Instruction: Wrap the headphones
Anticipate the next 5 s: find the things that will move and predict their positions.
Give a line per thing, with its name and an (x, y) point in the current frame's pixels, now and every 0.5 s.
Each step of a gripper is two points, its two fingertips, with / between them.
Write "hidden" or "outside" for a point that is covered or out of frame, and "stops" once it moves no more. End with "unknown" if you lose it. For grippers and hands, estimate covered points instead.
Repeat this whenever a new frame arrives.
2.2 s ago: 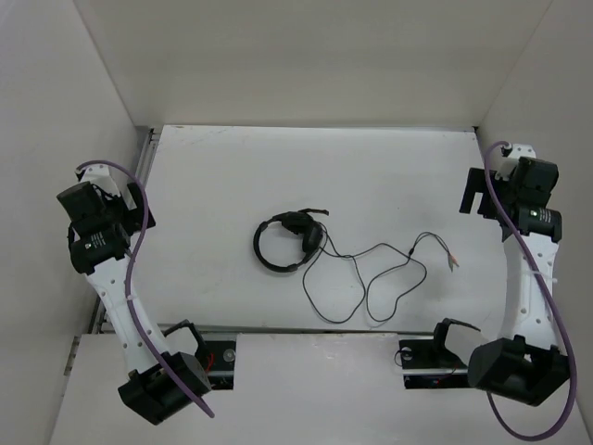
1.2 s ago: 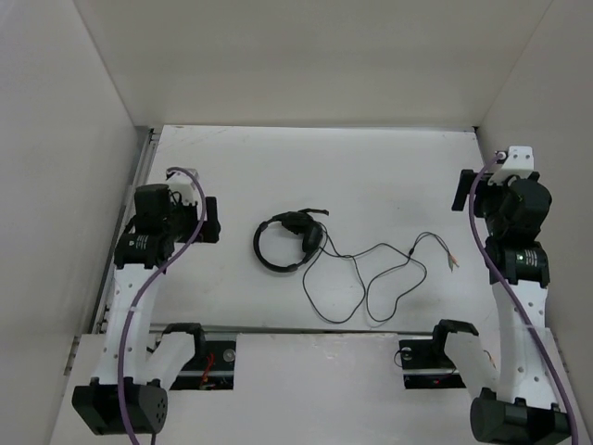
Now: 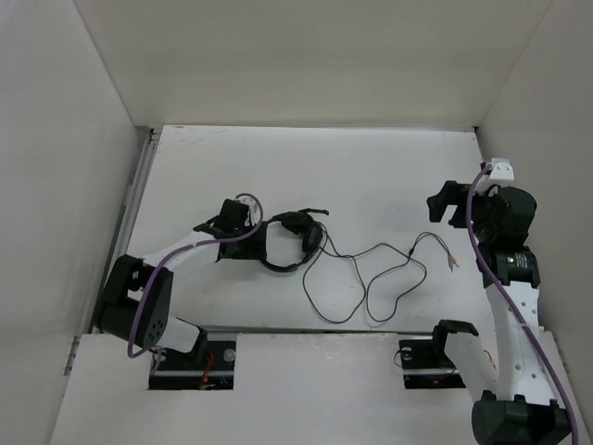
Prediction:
black wired headphones: (291, 240) (283, 236) (275, 231) (277, 231) (282, 231) (288, 233) (294, 202) (279, 158) (251, 130) (229, 101) (210, 72)
robot's left gripper: (243, 254)/(264, 255) (242, 229)/(248, 229) (238, 221)/(251, 222) (242, 233)/(249, 233) (244, 224)/(258, 228) (254, 225)/(256, 226) (265, 213)/(268, 214) (241, 156)/(244, 156) (214, 138)/(218, 137) (196, 120)/(198, 118) (190, 93)/(192, 90)
robot's right gripper: (429, 198)/(462, 199) (435, 194)/(468, 196) (433, 193)/(466, 195) (432, 192)/(465, 195) (432, 192)/(464, 195) (432, 192)/(465, 195) (403, 206)/(432, 196) (359, 192)/(382, 173) (289, 196)/(307, 173) (267, 167)/(289, 145) (242, 191)/(261, 168)

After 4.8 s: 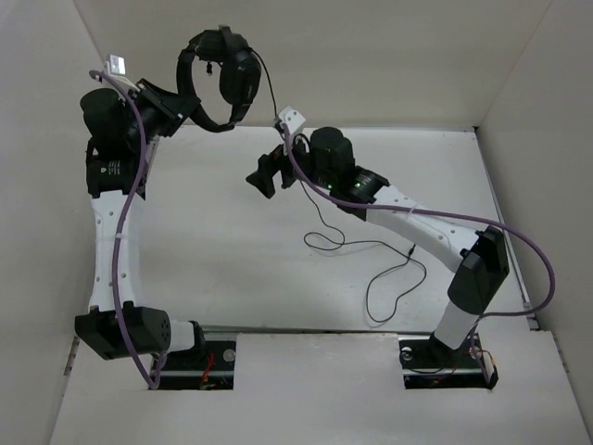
black wired headphones: (221, 79) (186, 58) (174, 54) (220, 111) (263, 165) (296, 188) (303, 171) (306, 130) (310, 84) (297, 53) (257, 25)
robot's left gripper: (195, 100)/(197, 98) (172, 83)/(173, 80) (154, 78)/(155, 75) (186, 133)/(190, 131) (222, 166)/(226, 166) (257, 170)/(260, 172) (262, 145)/(266, 147) (269, 114)/(273, 115) (266, 63)/(270, 64) (252, 43)/(256, 43) (200, 26)/(204, 25)
robot's right gripper: (246, 178)/(268, 155) (241, 220)/(246, 212) (258, 226)/(258, 226) (306, 136)/(306, 136) (296, 117)/(296, 117) (327, 103)/(327, 103) (324, 120)/(324, 120) (304, 141)/(306, 138) (302, 158)/(304, 156) (270, 191)/(270, 188) (265, 236)/(266, 234)

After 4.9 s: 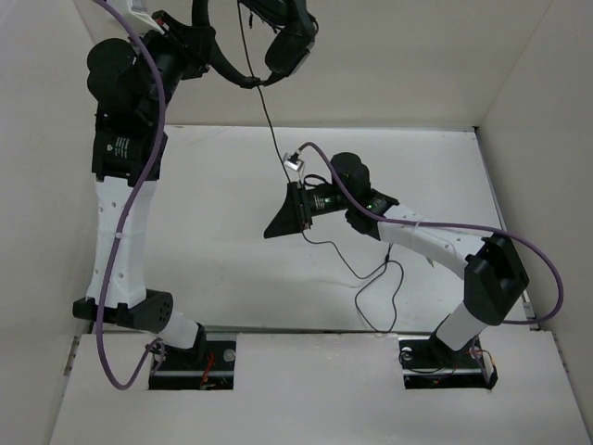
black wired headphones: (258, 25) (248, 28) (240, 38) (261, 100) (280, 154) (300, 184) (312, 182) (318, 148) (330, 100) (308, 57) (292, 73)
robot's left gripper: (207, 27)/(211, 26) (192, 36)/(197, 34) (183, 50)/(188, 48) (213, 110)/(217, 110) (238, 149)/(242, 150) (263, 162)/(266, 164) (275, 160)/(279, 162) (284, 120)/(288, 122) (292, 79)/(295, 80) (256, 46)/(261, 45) (210, 39)/(215, 37)
robot's right gripper: (263, 235)/(264, 234) (272, 232)/(272, 232) (278, 229)/(278, 229) (272, 190)/(272, 190) (319, 126)/(319, 126) (338, 114)/(338, 114) (344, 123)/(344, 123) (320, 168)/(322, 166) (300, 190)/(300, 190) (289, 209)/(289, 208) (276, 238)/(276, 238)

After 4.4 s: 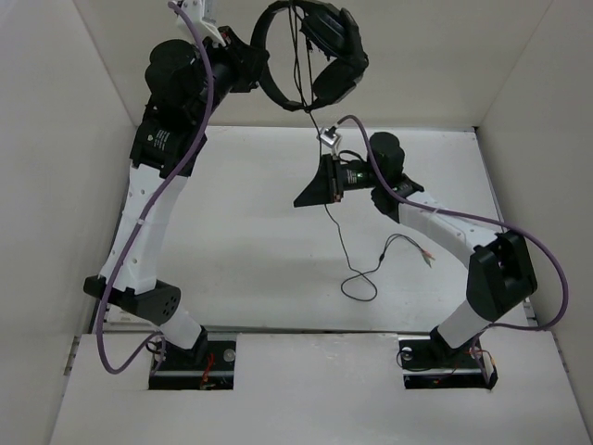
black wired headphones: (311, 54) (296, 69) (280, 84) (269, 104) (289, 158) (307, 185) (321, 181) (330, 188) (343, 167) (364, 140) (332, 76)
robot's left gripper: (263, 51)/(267, 51) (217, 38)/(222, 37) (200, 53)/(205, 52) (216, 95)/(221, 96) (238, 135)/(242, 137) (274, 163)/(278, 165) (286, 151)/(289, 154) (296, 157)/(300, 160) (305, 128)/(309, 131) (325, 101)/(329, 103) (277, 50)/(281, 51)
robot's right gripper: (293, 205)/(293, 204) (276, 237)/(275, 237) (280, 244)/(280, 244) (292, 218)/(292, 218) (340, 157)/(340, 157) (348, 126)/(348, 126) (371, 124)/(371, 124) (366, 126)/(366, 126) (355, 138)/(355, 138) (322, 168)/(323, 167) (293, 224)/(293, 224)

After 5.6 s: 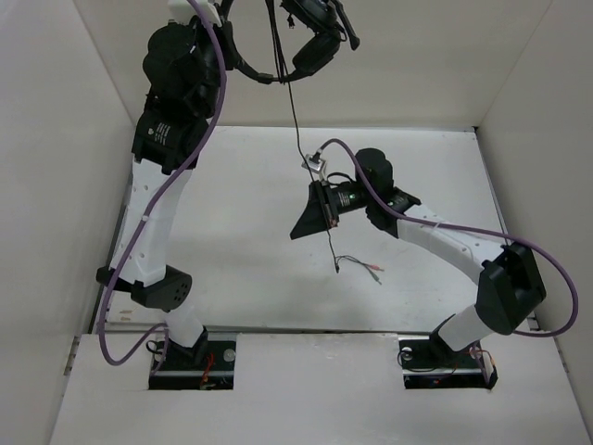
black wired headphones: (290, 24) (281, 19) (283, 77) (296, 137) (313, 153) (335, 169) (347, 168) (365, 151) (396, 137) (398, 117) (385, 88)
robot's left gripper: (223, 22)/(228, 22) (213, 23)/(219, 22) (229, 67)/(234, 67) (250, 112)/(254, 114) (275, 126)/(278, 129) (298, 140)/(302, 143) (307, 142)/(310, 145) (324, 106)/(328, 110) (350, 91)/(355, 94) (351, 73)/(356, 76) (327, 50)/(332, 53)
robot's right gripper: (290, 237)/(290, 236) (282, 246)/(282, 246) (290, 222)/(290, 222) (329, 165)/(329, 165) (358, 132)/(358, 132) (363, 111)/(363, 111) (366, 115)/(366, 115) (369, 121)/(369, 120) (345, 153)/(346, 153) (326, 162)/(327, 161) (307, 176)/(308, 175)

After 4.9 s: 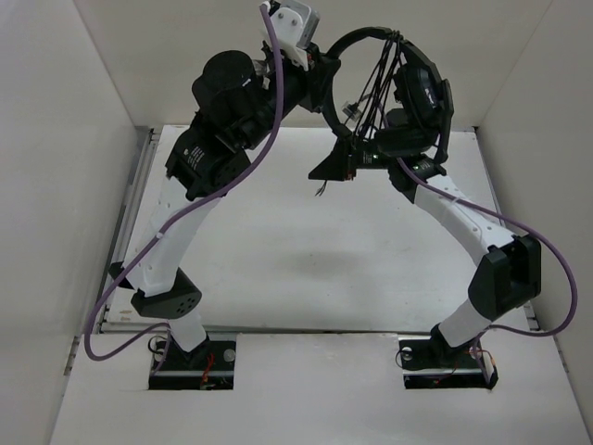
black wired headphones: (389, 93) (364, 63) (324, 39) (309, 65) (299, 94) (298, 131) (309, 156) (317, 165) (319, 169) (321, 173) (322, 177)
robot's left gripper: (333, 55)/(338, 58) (304, 34)/(310, 36) (261, 23)/(267, 24) (241, 30)/(246, 30) (246, 84)/(251, 85) (253, 112)/(257, 114) (268, 136)/(272, 138) (277, 145)/(281, 147) (277, 149)/(280, 151) (282, 153)/(285, 155) (283, 158)/(287, 160)
robot's right gripper: (308, 175)/(309, 174) (301, 178)/(302, 178) (297, 184)/(297, 184) (284, 191)/(284, 191) (313, 160)/(313, 160) (325, 133)/(325, 133) (328, 130)/(328, 130) (326, 137)/(327, 136) (328, 142)/(330, 139) (342, 138)/(344, 135) (347, 137)/(351, 133)

